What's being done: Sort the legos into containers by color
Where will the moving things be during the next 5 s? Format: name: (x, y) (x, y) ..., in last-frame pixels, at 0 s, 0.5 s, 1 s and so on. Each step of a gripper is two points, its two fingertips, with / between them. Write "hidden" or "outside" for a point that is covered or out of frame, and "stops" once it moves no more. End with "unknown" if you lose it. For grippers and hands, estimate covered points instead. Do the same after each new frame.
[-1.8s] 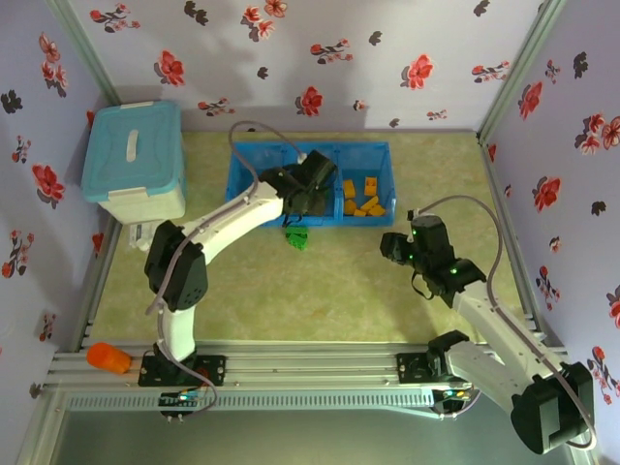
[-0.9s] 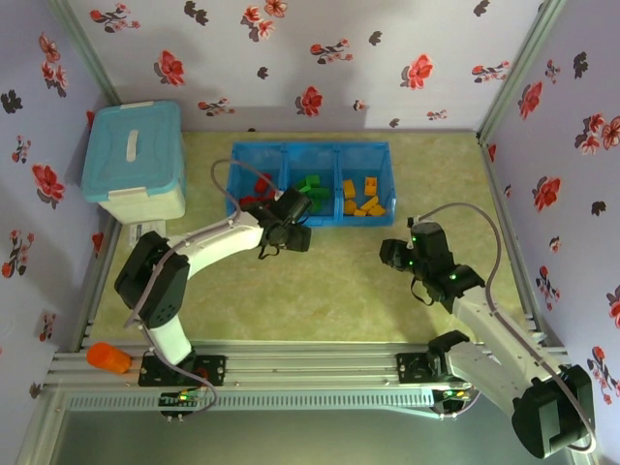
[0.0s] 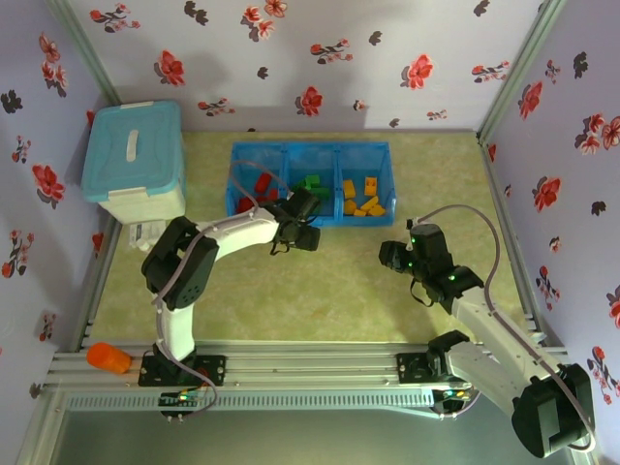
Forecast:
long green lego brick: hidden hidden hidden (296, 232) (296, 232) hidden hidden hidden hidden hidden (311, 209)
robot's left gripper: (287, 236)/(311, 241) (291, 239)/(306, 242) (295, 233)/(310, 236) (293, 178)/(320, 181) (277, 223)/(305, 226) (280, 236)/(308, 239) (283, 229)/(310, 231) (288, 231)/(306, 233) (294, 231)/(312, 233) (303, 196)/(323, 199) (295, 191)/(322, 195)
robot's right gripper: (385, 248)/(401, 251) (386, 250)/(402, 253) (386, 251)/(402, 254) (387, 252)/(403, 255) (387, 256)/(402, 259) (386, 255)/(402, 259) (387, 259)/(402, 262) (387, 259)/(402, 263) (387, 261)/(402, 264) (389, 260)/(404, 263) (392, 264)/(407, 267)

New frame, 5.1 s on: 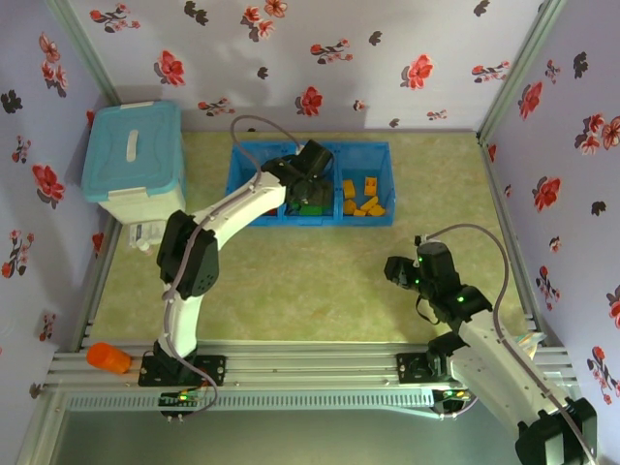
robot's left gripper: (294, 190)/(322, 195) (271, 186)/(301, 190) (215, 193)/(252, 194) (169, 220)/(211, 217) (159, 249)/(197, 244) (153, 253)/(190, 243) (147, 250)/(183, 236) (147, 247)/(181, 233) (148, 239)/(183, 225) (142, 243)/(176, 228) (158, 212)/(192, 205)
robot's right gripper: (391, 262)/(408, 266) (389, 253)/(416, 258) (407, 233)/(444, 240) (426, 239)/(463, 249) (430, 246)/(468, 256) (432, 246)/(468, 257) (438, 243)/(473, 258) (448, 237)/(481, 255) (446, 230)/(477, 248) (419, 218)/(453, 226) (431, 208)/(464, 219)

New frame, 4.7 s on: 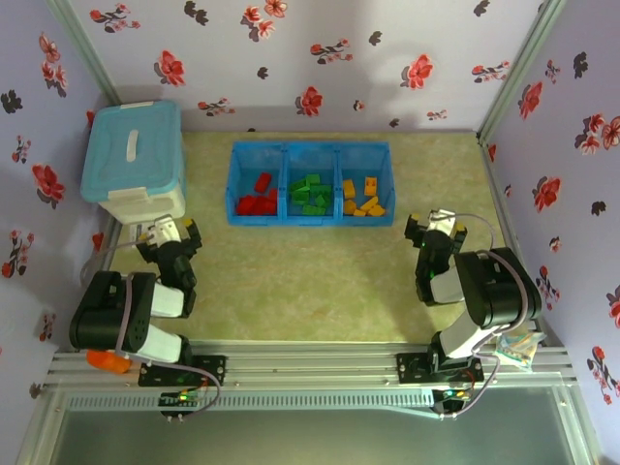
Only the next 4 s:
robot's left gripper: (148, 234)/(182, 221) (161, 216)/(195, 210) stops

